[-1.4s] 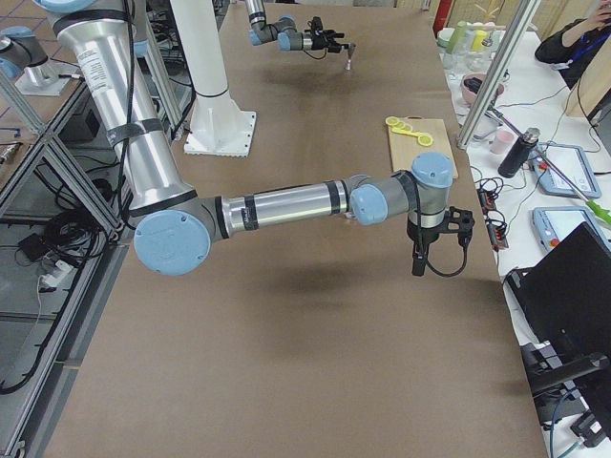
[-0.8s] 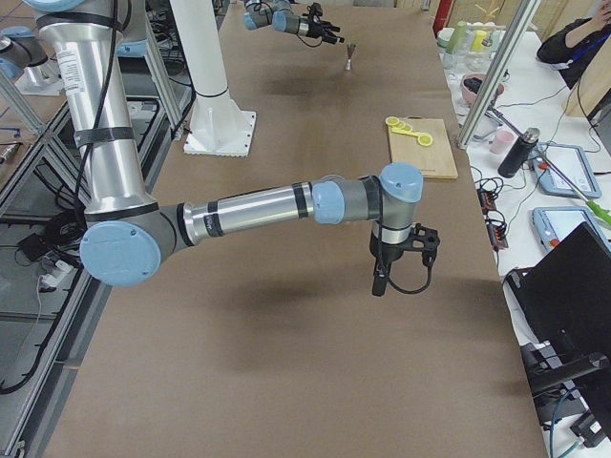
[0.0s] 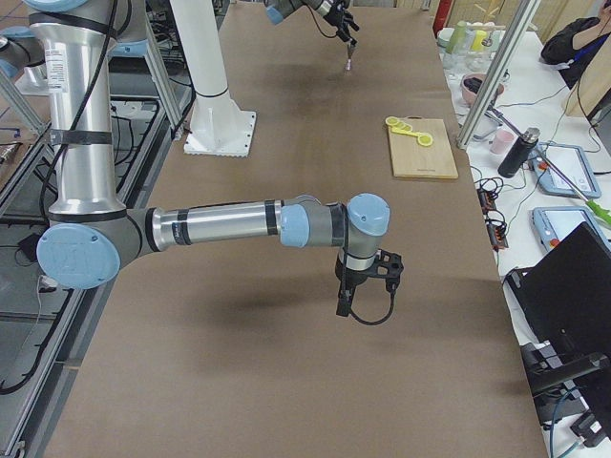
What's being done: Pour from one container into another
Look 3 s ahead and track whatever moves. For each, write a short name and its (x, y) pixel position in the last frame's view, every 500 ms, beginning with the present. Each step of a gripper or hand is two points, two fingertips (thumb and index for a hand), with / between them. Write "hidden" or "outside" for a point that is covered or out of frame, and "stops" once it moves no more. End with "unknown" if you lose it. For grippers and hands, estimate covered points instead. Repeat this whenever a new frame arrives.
human hand: (608, 17)/(609, 8) (608, 17)/(609, 8) (608, 16)/(609, 8) (598, 16)/(602, 8) (578, 17)/(585, 10) (550, 32)/(551, 30) (524, 47)/(519, 52)
robot's left gripper: (364, 29)/(361, 41) (371, 7)/(372, 16) outside outside stops
robot's right gripper: (346, 284)/(341, 314) (342, 289)/(336, 319) (341, 290)/(335, 320) (339, 292)/(332, 322) (336, 293)/(329, 323) (323, 294)/(315, 325) (322, 295)/(313, 326)

